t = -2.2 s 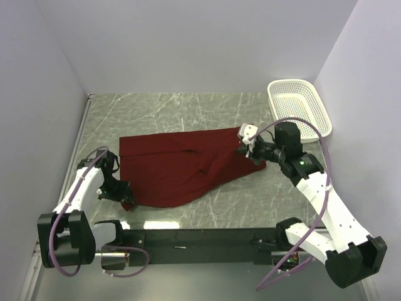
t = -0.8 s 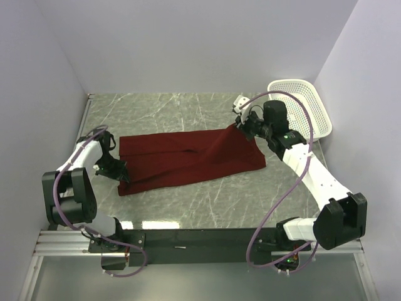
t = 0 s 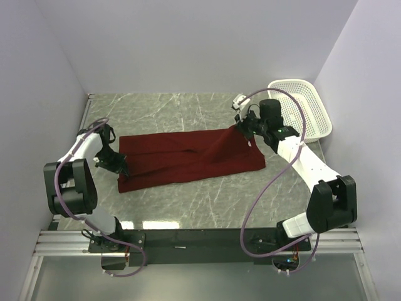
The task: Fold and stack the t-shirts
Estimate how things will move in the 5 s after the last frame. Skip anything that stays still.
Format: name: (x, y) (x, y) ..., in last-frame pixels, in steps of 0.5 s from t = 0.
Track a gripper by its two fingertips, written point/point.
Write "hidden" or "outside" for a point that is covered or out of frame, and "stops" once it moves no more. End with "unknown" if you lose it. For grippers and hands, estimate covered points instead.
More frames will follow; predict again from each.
robot's left gripper: (127, 175)/(127, 175) (127, 173)/(127, 173) (127, 170)/(127, 170) (129, 166)/(129, 166) (132, 163)/(132, 163) (131, 164)/(131, 164) (131, 164)/(131, 164) (131, 163)/(131, 163) (131, 162)/(131, 162) (130, 162)/(131, 162) (127, 159)/(131, 155)
robot's right gripper: (235, 127)/(235, 127) (239, 124)/(239, 124) (242, 123)/(242, 123) (243, 123)/(243, 123) (245, 122)/(245, 122) (246, 122)/(246, 122) (245, 123)/(245, 123) (243, 121)/(243, 121) stops

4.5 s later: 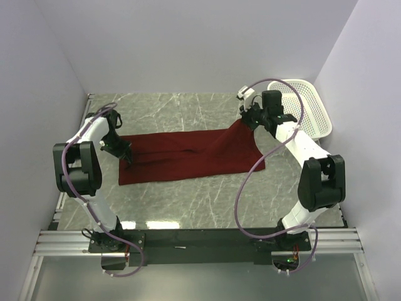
robot's left gripper: (130, 162)/(131, 161) (127, 158)/(131, 153) (127, 149)/(137, 138) (137, 155)/(148, 146) (141, 160)/(151, 152) (138, 160)/(149, 152) (135, 160)/(146, 153) (135, 162)/(146, 154) (135, 164)/(146, 157) stops
robot's right gripper: (242, 121)/(242, 121) (241, 121)/(241, 121) (239, 120)/(239, 120) (242, 151)/(242, 151) (245, 184)/(245, 183) (239, 172)/(241, 167) (227, 166)/(230, 163) (227, 168)/(230, 165) (228, 159)/(228, 159) (215, 140)/(215, 140) (216, 135)/(216, 135)

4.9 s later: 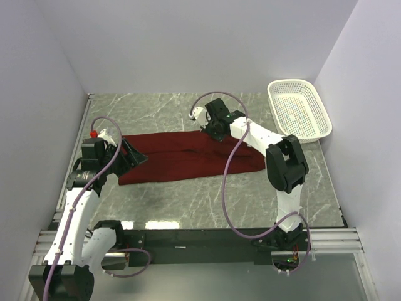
robot's right gripper: (216, 136)/(216, 136) (212, 134)/(213, 133) (224, 134)/(227, 130) (229, 147)/(233, 143) (232, 150)/(232, 150) (231, 159)/(234, 155) (235, 144)/(239, 141) (229, 148)/(234, 145) (225, 149)/(229, 146) (223, 151)/(223, 151) (218, 165)/(220, 162)

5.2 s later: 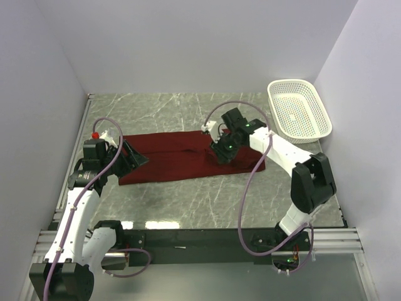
robot's right gripper: (219, 162)/(222, 158) (226, 156)/(229, 151) (228, 154)/(228, 146) (226, 156)/(225, 148) (225, 155)/(224, 147) (225, 156)/(223, 150) (225, 148)/(225, 148) (227, 132)/(227, 132) (227, 126)/(227, 126) stops

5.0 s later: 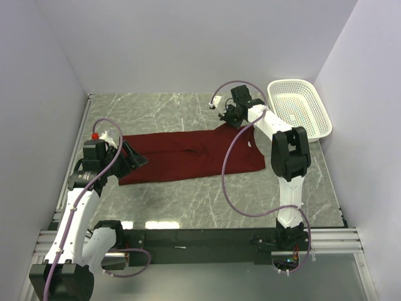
robot's left gripper: (135, 168)/(146, 160) (135, 168)/(146, 160) (134, 167)/(145, 159) (132, 163)/(144, 154) (130, 161)/(142, 151) (128, 159)/(138, 148) (123, 156)/(134, 146) (124, 159)/(135, 149) stops
robot's right gripper: (230, 125)/(230, 125) (229, 127)/(232, 121) (226, 126)/(232, 119) (238, 139)/(245, 135) (230, 120)/(236, 118) (237, 132)/(245, 127) (229, 124)/(236, 124) (227, 123)/(234, 123) (226, 125)/(232, 125) (227, 126)/(232, 126) (227, 128)/(230, 128)

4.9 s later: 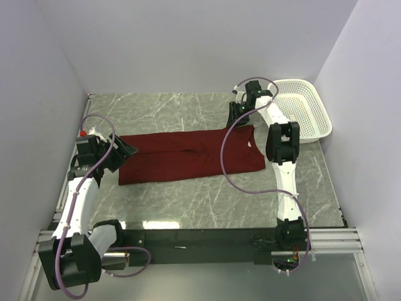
robot's left gripper: (126, 160)/(136, 150) (126, 160)/(136, 150) (126, 159)/(136, 149) (126, 159)/(136, 149) (126, 159)/(137, 149) (132, 161)/(142, 152) (136, 162)/(145, 154) stops
robot's right gripper: (226, 127)/(231, 128) (227, 127)/(228, 127) (226, 129)/(227, 129) (227, 125)/(227, 125) (227, 126)/(228, 126) (228, 129)/(229, 129) (230, 135)/(231, 133) (230, 126)/(234, 124) (230, 128)/(235, 128) (229, 125)/(233, 124) (230, 129)/(233, 128)

